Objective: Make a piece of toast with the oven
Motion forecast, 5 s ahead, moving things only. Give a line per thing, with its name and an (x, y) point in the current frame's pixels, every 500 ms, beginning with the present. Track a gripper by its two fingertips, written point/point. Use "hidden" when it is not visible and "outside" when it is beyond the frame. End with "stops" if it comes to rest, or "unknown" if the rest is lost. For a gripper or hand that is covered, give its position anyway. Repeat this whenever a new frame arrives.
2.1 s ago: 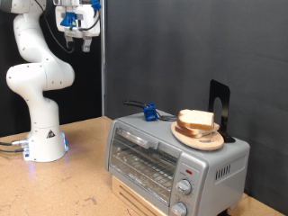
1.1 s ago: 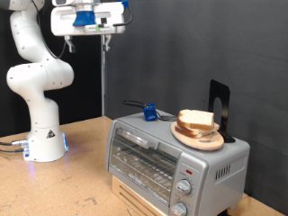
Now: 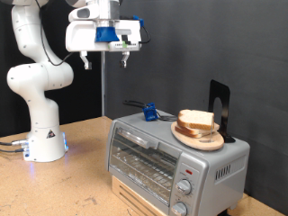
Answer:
glass toaster oven door: (142, 164) (142, 164) (142, 164) (142, 164) (141, 164) (138, 167) (134, 169) (133, 170) (131, 172) (129, 175) (126, 178)
gripper: (91, 69)/(120, 67) (103, 83)/(129, 77) (107, 101)/(132, 96) (105, 111)/(129, 104) (105, 135)/(128, 126) (101, 143)/(125, 134) (87, 149)/(112, 140) (85, 160)/(112, 151) (85, 165)/(113, 156) (74, 174)/(103, 166) (70, 179)/(100, 171)

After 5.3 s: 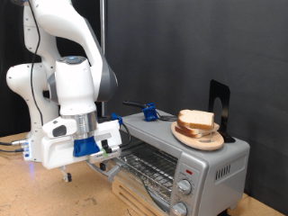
glass toaster oven door: (125, 180) (125, 180) (124, 180) (123, 183) (121, 187) (118, 195) (116, 202) stops
gripper: (71, 179)/(101, 171) (73, 180)/(104, 171) (75, 178)/(106, 168) (73, 180)/(103, 171) (65, 190)/(97, 182) (56, 207)/(89, 200) outside outside (46, 209)/(78, 204) (41, 197)/(72, 191) (40, 184)/(69, 171)

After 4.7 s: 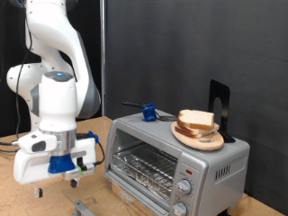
gripper: (42, 195)/(72, 187) (42, 173)/(69, 156) (46, 147)/(71, 128) (68, 131)/(87, 109) (86, 110)/(98, 95) (102, 99)/(107, 84) (122, 74)/(123, 66) (129, 64)/(130, 57) (130, 82)/(129, 79) (141, 92)/(139, 88) (144, 101)/(143, 97)

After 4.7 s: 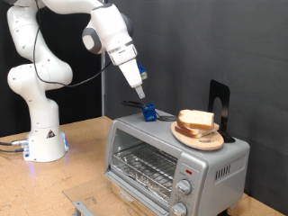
spatula with black handle and blue grip block: (153, 112) (153, 112) (153, 112) (153, 112) (153, 112) (153, 112) (153, 112) (153, 111) (151, 92) (143, 95) (134, 98)
gripper: (142, 97)/(141, 92) (144, 104)/(143, 99) (145, 112)/(144, 104) (148, 112)/(147, 103) (150, 115)/(148, 107) (150, 117)/(149, 110) (150, 117)/(149, 110) (150, 115)/(150, 111) (148, 97)/(147, 93) (146, 98)/(147, 94) (124, 104)/(128, 99)

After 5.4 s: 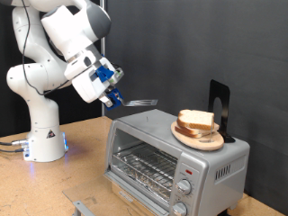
spatula with black handle and blue grip block: (121, 99) (117, 100) (114, 101) (122, 102) (132, 104) (136, 108) (138, 109) (139, 106) (142, 106) (147, 107) (153, 108)
gripper: (112, 104)/(116, 99) (104, 104)/(108, 99) (107, 104)/(109, 101) (118, 105)/(120, 101) (127, 109)/(129, 104) (131, 113)/(133, 107) (133, 114)/(135, 109) (134, 109)/(136, 104) (137, 109)/(138, 104) (142, 113)/(143, 107) (147, 112)/(148, 107)

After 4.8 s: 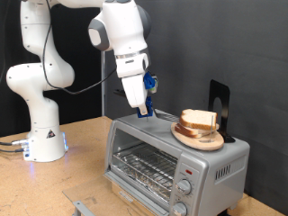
spatula with black handle and blue grip block: (150, 108) (158, 107) (167, 111) (170, 110) (169, 106) (167, 102) (163, 98) (157, 94) (134, 92) (109, 93) (101, 94)
slice of white bread: (198, 119) (199, 119) (202, 121) (202, 118) (199, 112) (196, 106) (191, 100) (186, 94) (163, 91) (137, 92) (129, 93)
gripper: (144, 113)/(146, 107) (151, 112)/(152, 106) (162, 115)/(163, 110) (169, 117)/(169, 111) (168, 116)/(169, 112) (161, 109)/(163, 105) (157, 99)/(159, 95) (152, 97)/(154, 92) (127, 96)/(129, 91) (100, 99)/(103, 94) (94, 101)/(97, 96)

